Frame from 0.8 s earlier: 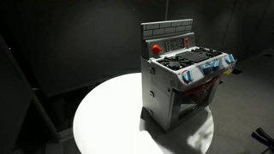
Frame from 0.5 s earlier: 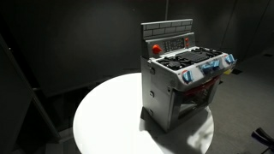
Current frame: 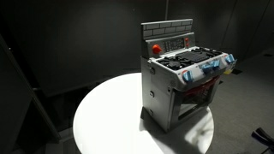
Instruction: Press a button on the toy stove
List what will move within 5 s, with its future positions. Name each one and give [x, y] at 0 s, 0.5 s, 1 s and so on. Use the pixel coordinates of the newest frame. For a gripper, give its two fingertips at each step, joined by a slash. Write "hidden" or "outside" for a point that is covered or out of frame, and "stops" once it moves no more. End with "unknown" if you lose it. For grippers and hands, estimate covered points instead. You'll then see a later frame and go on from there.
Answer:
black robot gripper: outside outside [253, 14]/[271, 12] [234, 20]/[252, 18] [226, 21]/[244, 19] [222, 21]/[240, 19] [216, 22]/[235, 21] [203, 28]/[221, 28] [194, 35]/[211, 35] [190, 39]/[206, 38] [189, 40]/[204, 38]

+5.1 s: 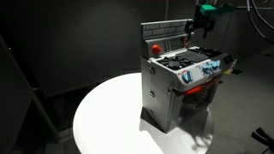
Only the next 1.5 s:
black robot gripper: [188, 40]/[204, 38] [188, 40]/[204, 38] [194, 40]/[210, 38] [200, 39]/[216, 37]

